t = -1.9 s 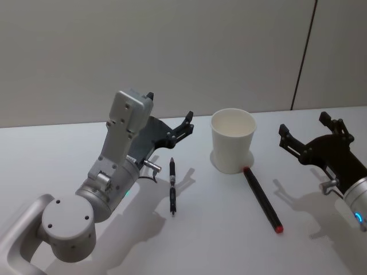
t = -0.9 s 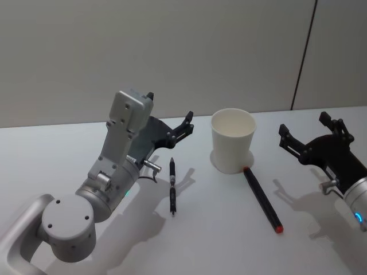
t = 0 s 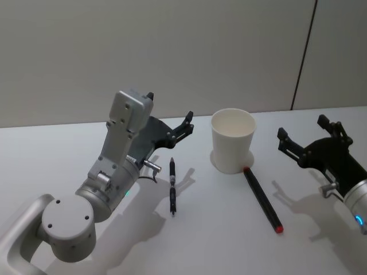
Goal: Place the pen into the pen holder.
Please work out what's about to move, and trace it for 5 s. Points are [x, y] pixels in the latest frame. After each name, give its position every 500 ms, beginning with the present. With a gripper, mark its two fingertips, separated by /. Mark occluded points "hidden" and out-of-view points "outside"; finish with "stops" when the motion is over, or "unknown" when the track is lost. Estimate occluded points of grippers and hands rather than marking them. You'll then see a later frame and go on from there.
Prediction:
robot's right gripper: [281, 131]/[319, 118] [284, 148]/[322, 134] [280, 171]/[317, 155] [271, 182]/[308, 167] [257, 183]/[293, 169] [243, 184]/[277, 170] [237, 184]/[272, 171] [233, 187]/[267, 174] [233, 192]/[268, 181] [235, 192]/[269, 182] [238, 192]/[268, 183]

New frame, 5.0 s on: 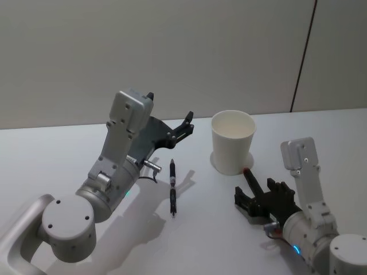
black marker with red ends: [263, 200] [263, 200] [263, 200] [264, 201] [268, 202] [272, 203] [281, 202] [294, 186] [305, 159] [309, 123] [299, 98]
robot's right gripper: [238, 192]/[267, 183] [239, 192]/[266, 184] [241, 190]/[265, 183] [249, 187]/[259, 185] [251, 187]/[258, 185] [261, 189]/[267, 187] [271, 194]/[278, 191] [284, 178]/[292, 175] [297, 153]/[305, 149] [302, 116]/[311, 112] [290, 92]/[298, 87]

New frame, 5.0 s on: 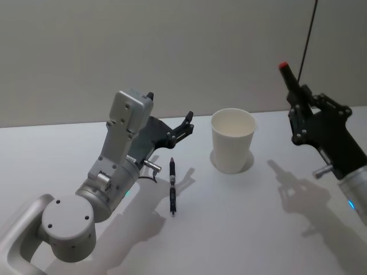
black marker with red ends: [300, 99] [284, 85] [265, 80] [248, 76] [234, 77] [225, 79] [220, 101] [227, 121] [234, 123] stops
white paper cup: [232, 140] [232, 140] [232, 140] [232, 140] [232, 140] [230, 139] [228, 137] [226, 136] stops
robot's right gripper: [292, 93]/[300, 89] [274, 79]/[282, 75] [253, 71]/[261, 66] [239, 69]/[246, 64] [224, 71]/[231, 66] [215, 74]/[221, 69] [208, 76]/[215, 70] [198, 80]/[218, 64] [197, 84]/[228, 59] [221, 86]/[255, 63] [236, 92]/[272, 69]

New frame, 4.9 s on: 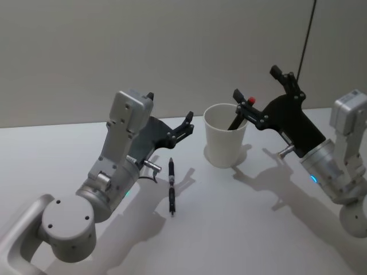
robot's left gripper: [152, 97]/[189, 115] [152, 97]/[189, 115] [152, 97]/[189, 115] [152, 97]/[189, 115] [152, 97]/[189, 116] [152, 106]/[189, 124] [149, 125]/[186, 144] [154, 149]/[190, 167] [164, 168]/[199, 186] [168, 176]/[203, 193] [162, 178]/[197, 193]
robot's right gripper: [236, 91]/[272, 69] [249, 96]/[286, 77] [267, 108]/[305, 93] [281, 125]/[320, 113] stops

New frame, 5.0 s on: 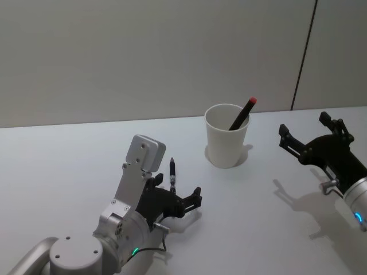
black and silver ballpoint pen: [173, 187] [173, 187] [173, 187] [173, 187] [173, 187] [173, 187] [173, 187] [173, 187] [176, 186] [178, 184] [170, 178]
robot's left gripper: [162, 178]/[197, 193] [159, 180]/[194, 192] [159, 180]/[194, 193] [161, 181]/[196, 194] [160, 183]/[196, 196] [159, 183]/[194, 196] [159, 184]/[194, 196] [163, 185]/[189, 194] [171, 189]/[180, 192] [173, 190]/[178, 192] [165, 182]/[170, 184]

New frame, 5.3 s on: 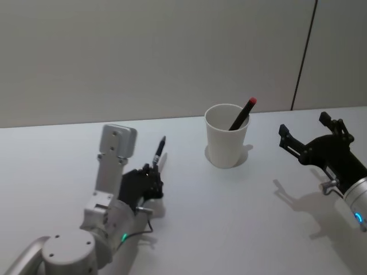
black and silver ballpoint pen: [154, 164] [139, 139] [148, 111] [178, 102] [211, 100] [248, 113] [276, 126] [288, 131] [292, 133] stops
robot's left gripper: [149, 170]/[155, 171] [134, 144]/[140, 145] [144, 118]/[149, 119] [169, 105]/[175, 107] [204, 105]/[209, 108] [242, 117]/[246, 121] [271, 130]/[275, 134] [281, 134]/[284, 139] [284, 135]/[287, 140] stops
robot's right gripper: [282, 127]/[321, 115] [282, 127]/[321, 115] [282, 127]/[321, 115] [282, 127]/[321, 115] [282, 127]/[321, 115] [282, 127]/[321, 115] [282, 127]/[321, 115] [280, 128]/[319, 115] [288, 136]/[324, 122] [309, 149]/[340, 134] [327, 150]/[351, 136]

